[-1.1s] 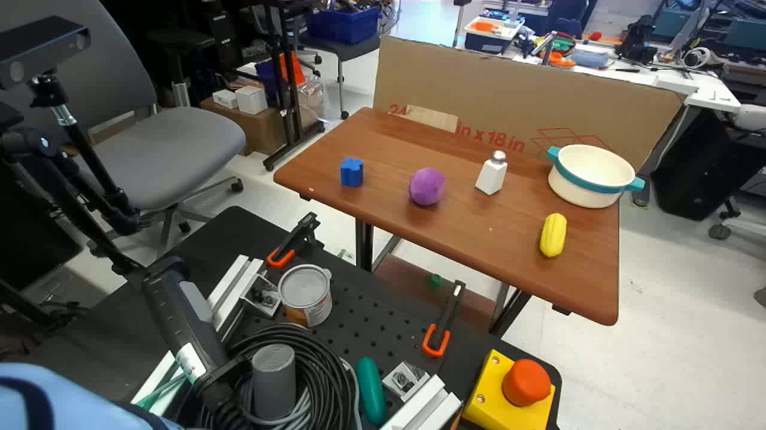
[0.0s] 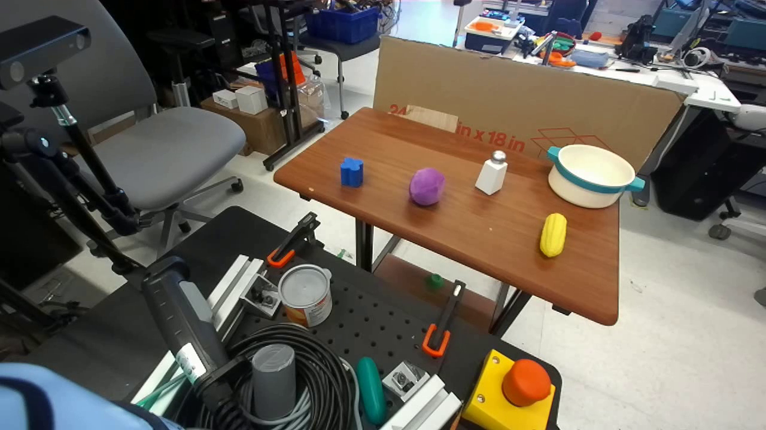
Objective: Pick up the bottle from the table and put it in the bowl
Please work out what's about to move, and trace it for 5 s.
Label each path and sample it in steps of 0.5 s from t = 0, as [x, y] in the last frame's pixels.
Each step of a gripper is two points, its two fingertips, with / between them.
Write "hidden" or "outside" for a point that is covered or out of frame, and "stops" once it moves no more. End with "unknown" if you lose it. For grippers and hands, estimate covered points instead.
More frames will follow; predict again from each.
white shaker bottle with silver cap: [492, 173] [492, 173] [492, 173] [492, 173] [492, 173] [494, 173] [503, 173] [542, 108] [582, 108] [619, 125] [605, 152]
gripper: [461, 3]/outside [474, 27]/[387, 11] [517, 85]/[452, 66] [532, 125]/[479, 105] [528, 156]/[482, 137] [513, 175]/[478, 161] [509, 180]/[492, 174] [542, 117]/[522, 112] [612, 99]/[588, 93] [629, 134]/[608, 126] [614, 161]/[596, 153]

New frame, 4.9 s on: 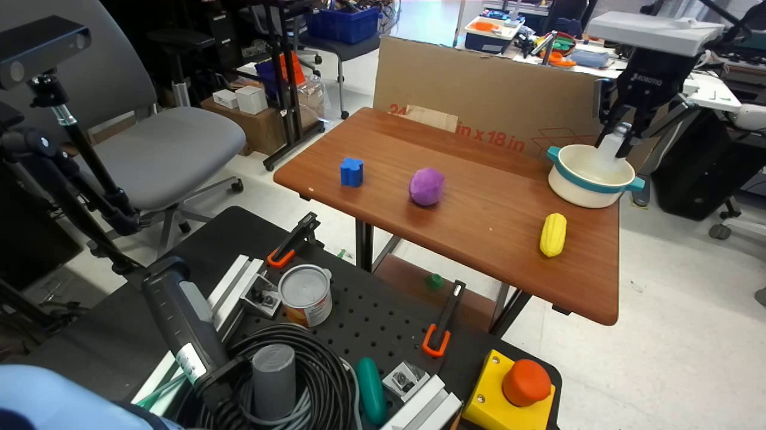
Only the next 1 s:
white shaker bottle with silver cap: [608, 149] [589, 166] [586, 174]
gripper: [618, 158]/[600, 150] [596, 174]/[579, 166] [594, 185]/[575, 177]

